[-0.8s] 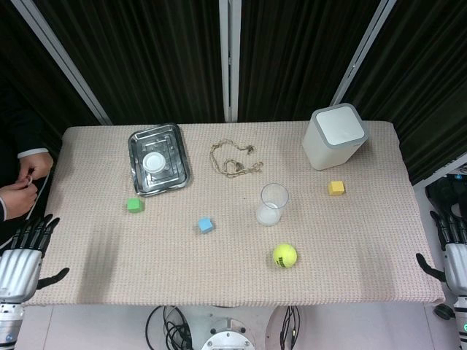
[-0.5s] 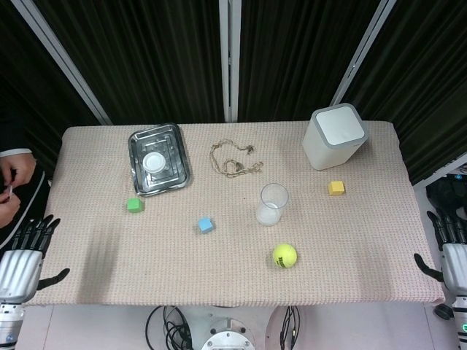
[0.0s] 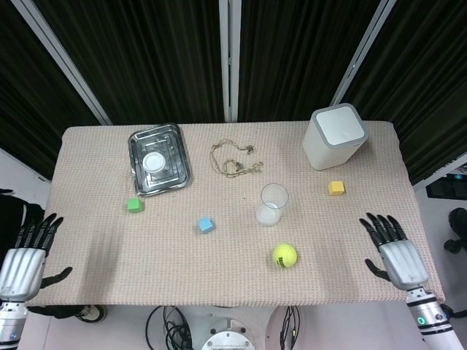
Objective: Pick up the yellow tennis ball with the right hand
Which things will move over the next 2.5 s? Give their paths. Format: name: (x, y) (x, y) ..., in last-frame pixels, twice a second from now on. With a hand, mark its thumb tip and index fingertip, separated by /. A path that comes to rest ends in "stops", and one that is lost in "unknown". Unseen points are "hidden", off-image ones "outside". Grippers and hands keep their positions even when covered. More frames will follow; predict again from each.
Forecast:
yellow tennis ball: (285, 255) (285, 255) (285, 255) (287, 251) (296, 218) (286, 196)
left robot hand: (71, 268)/(62, 218) (66, 269)/(55, 219) (62, 270)/(50, 219) stops
right robot hand: (366, 261)/(360, 219) (319, 268)/(300, 234) (296, 270)/(272, 240) (295, 263)/(275, 238) (303, 230)/(289, 204) (292, 210)/(279, 183)

